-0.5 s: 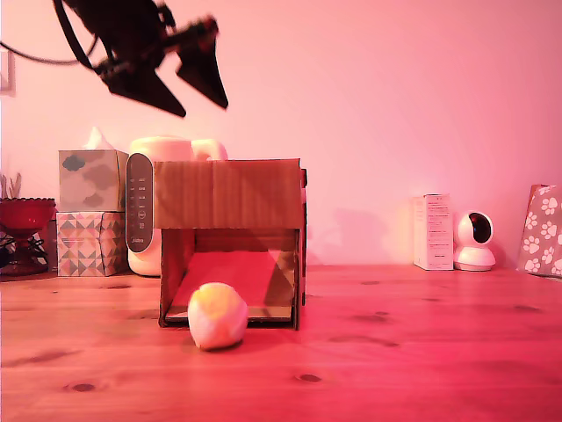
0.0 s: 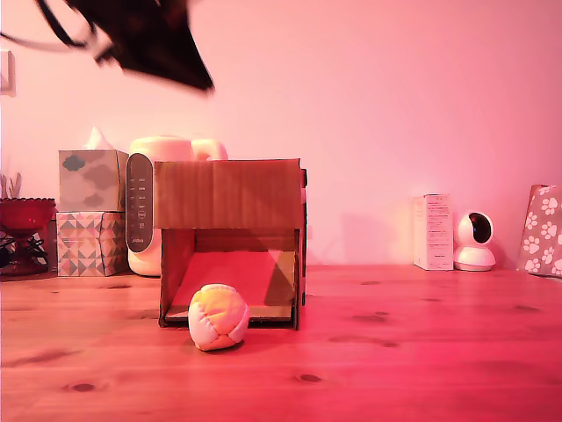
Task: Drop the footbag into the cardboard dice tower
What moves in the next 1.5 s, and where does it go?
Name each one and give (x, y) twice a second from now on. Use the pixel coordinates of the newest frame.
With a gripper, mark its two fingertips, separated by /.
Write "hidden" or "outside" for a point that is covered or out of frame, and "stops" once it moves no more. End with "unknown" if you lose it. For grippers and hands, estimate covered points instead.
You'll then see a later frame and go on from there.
gripper: (209, 86)/(211, 85) (175, 132)/(176, 132) (96, 132)/(97, 132) (9, 99)/(9, 99)

